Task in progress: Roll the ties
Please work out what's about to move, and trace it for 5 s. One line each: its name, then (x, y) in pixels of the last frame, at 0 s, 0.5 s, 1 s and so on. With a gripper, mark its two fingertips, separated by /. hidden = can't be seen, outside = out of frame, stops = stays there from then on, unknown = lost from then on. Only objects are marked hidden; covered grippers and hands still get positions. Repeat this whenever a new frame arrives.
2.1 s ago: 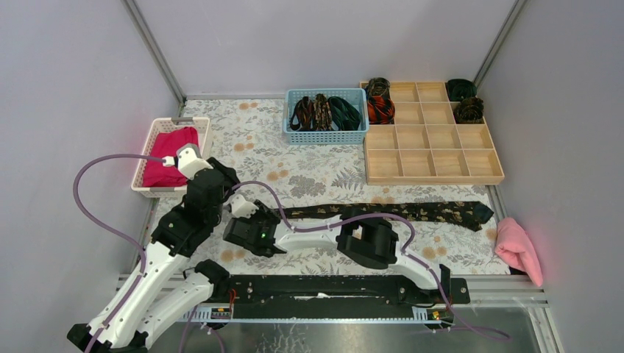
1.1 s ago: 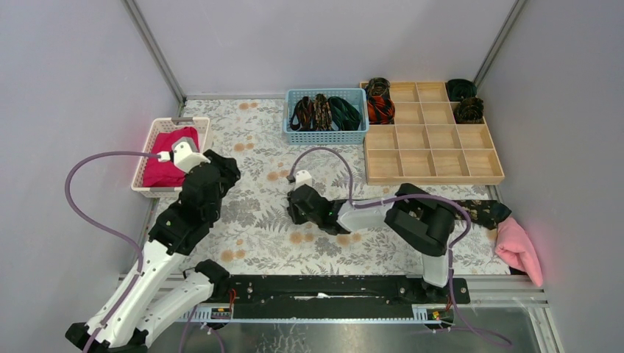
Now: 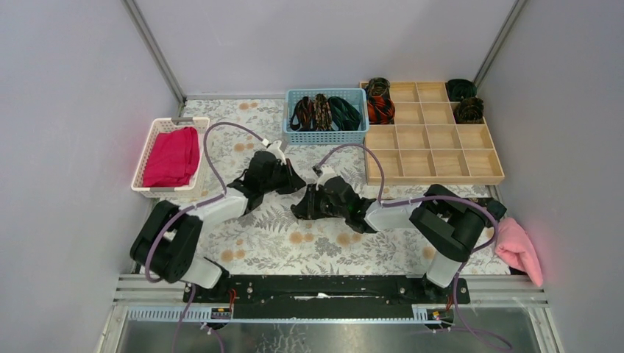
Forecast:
robot's left gripper: (306, 181)/(306, 181) (316, 196)/(316, 196) (320, 199)/(320, 199) (320, 197)/(320, 197) (323, 194)/(323, 194) (319, 210)/(319, 210) (320, 212)/(320, 212) (320, 211)/(320, 211) (319, 203)/(319, 203) (311, 198)/(311, 198) (317, 200)/(317, 200)
robot's right gripper: (294, 209)/(295, 209) (298, 208)/(299, 208) (307, 206)/(308, 206) (319, 206)/(319, 205) (321, 209)/(327, 208) (323, 209)/(328, 208) (323, 209)/(331, 207) (336, 211)/(336, 211) (335, 227)/(335, 227) (327, 223)/(327, 223) (317, 217)/(317, 217)

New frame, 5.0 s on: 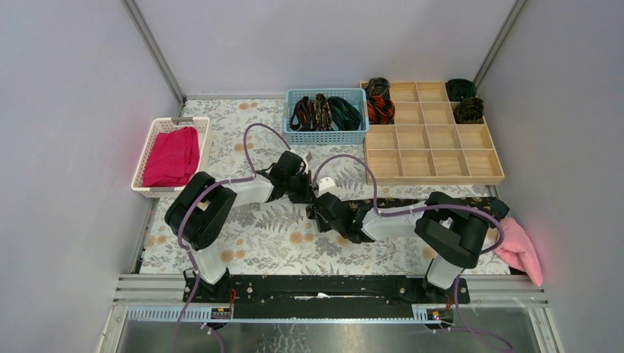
robot's left gripper: (317, 200)/(317, 200) (314, 194)/(315, 194) (286, 154)/(292, 152) (252, 153)/(261, 149) (250, 154)/(259, 151) (250, 154)/(259, 151) (251, 156)/(251, 156) (267, 167)/(267, 167) (290, 174)/(290, 174) (317, 189)/(317, 189) (334, 200)/(334, 200)
robot's right gripper: (317, 218)/(317, 218) (315, 218)/(315, 218) (311, 217)/(318, 212) (302, 217)/(312, 208) (305, 212)/(314, 202) (313, 208)/(320, 202) (315, 207)/(319, 205) (315, 210)/(318, 210) (322, 214)/(324, 214) (334, 212)/(335, 213) (341, 215)/(342, 216)

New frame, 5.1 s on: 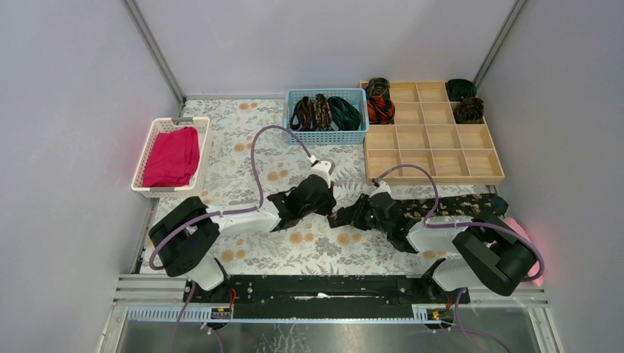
robot's left gripper: (336, 201)/(336, 201) (343, 210)/(343, 210) (340, 214)/(340, 214) (343, 212)/(343, 212) (346, 201)/(346, 201) (330, 190)/(330, 190) (344, 198)/(344, 198) (343, 198)/(343, 198) (310, 154)/(311, 154) (282, 165)/(285, 165) (280, 166)/(283, 165)
robot's right gripper: (341, 215)/(343, 216) (343, 215)/(348, 217) (345, 215)/(351, 216) (354, 216)/(361, 217) (357, 231)/(357, 231) (351, 226)/(351, 226) (347, 219)/(347, 219) (346, 218)/(346, 218) (347, 213)/(350, 212) (329, 211)/(340, 205) (328, 215)/(342, 206)

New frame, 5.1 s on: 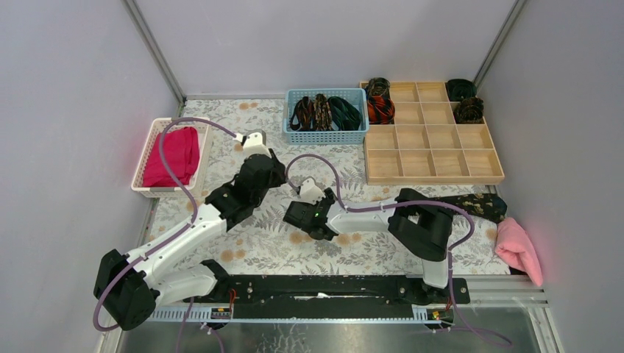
dark floral tie: (423, 207) (423, 207) (419, 206) (409, 204) (409, 205) (406, 207) (404, 209) (409, 211) (405, 211) stops
robot's left gripper: (280, 166)/(283, 165) (281, 166)/(283, 166) (282, 169)/(282, 169) (283, 172)/(283, 172) (299, 178)/(299, 178) (307, 181)/(307, 181) (305, 180)/(305, 180) (319, 195)/(319, 195) (321, 196)/(321, 196) (316, 200)/(316, 200) (319, 222)/(319, 222)
robot's right gripper: (328, 215)/(342, 206) (339, 210)/(350, 205) (335, 210)/(339, 209) (316, 214)/(321, 214) (330, 217)/(333, 217) (328, 219)/(330, 220) (324, 222)/(326, 222) (333, 224)/(335, 225) (326, 220)/(328, 221) (319, 218)/(320, 219) (323, 219)/(326, 221)

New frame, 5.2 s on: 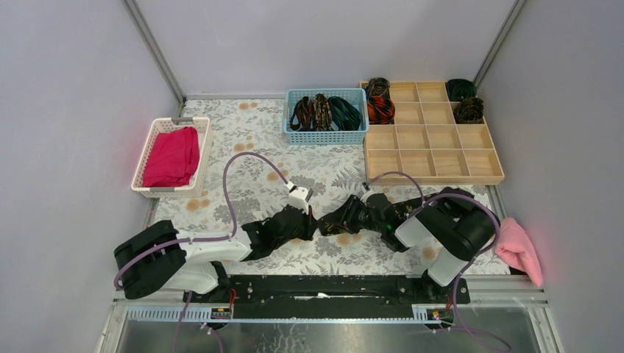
dark floral tie: (402, 211) (405, 211) (410, 211) stops
robot's left gripper: (320, 223)/(320, 223) (326, 225)/(326, 225) (332, 228)/(332, 228) (338, 229)/(338, 229) (340, 211)/(340, 211) (331, 195)/(331, 195) (349, 205)/(349, 205) (346, 213)/(346, 213) (349, 199)/(349, 199) (323, 154)/(323, 154) (271, 166)/(271, 166)
robot's right gripper: (324, 218)/(328, 221) (326, 217)/(332, 221) (334, 214)/(346, 218) (350, 211)/(364, 214) (361, 215)/(366, 215) (357, 238)/(357, 238) (353, 237)/(353, 237) (346, 228)/(346, 228) (350, 229)/(350, 229) (346, 220)/(349, 219) (322, 231)/(333, 221)

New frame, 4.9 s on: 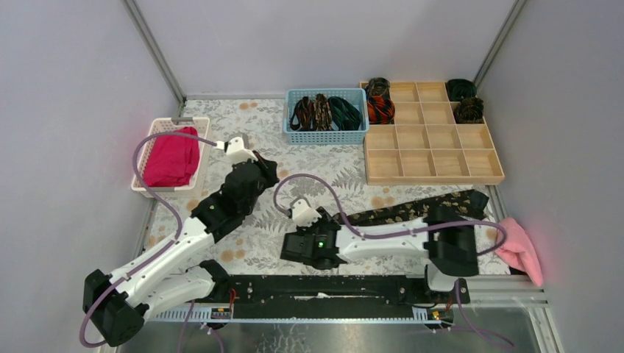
dark floral tie: (415, 211) (415, 211) (415, 211) (416, 211) (413, 210) (397, 209) (395, 214) (397, 214) (400, 215) (405, 214) (410, 214)
robot's left gripper: (276, 162)/(276, 162) (270, 168)/(270, 168) (273, 171)/(273, 171) (275, 170)/(275, 170) (279, 177)/(279, 177) (282, 181)/(282, 181) (296, 184)/(296, 184) (331, 194)/(331, 194) (345, 202)/(345, 202) (346, 210)/(346, 210) (352, 212)/(352, 212)
robot's right gripper: (326, 228)/(335, 220) (322, 229)/(334, 217) (334, 224)/(347, 213) (344, 217)/(354, 211) (341, 216)/(347, 213) (317, 217)/(323, 215) (331, 223)/(336, 224) (343, 224)/(348, 225) (346, 227)/(355, 230) (352, 226)/(360, 228) (362, 227)/(376, 231)

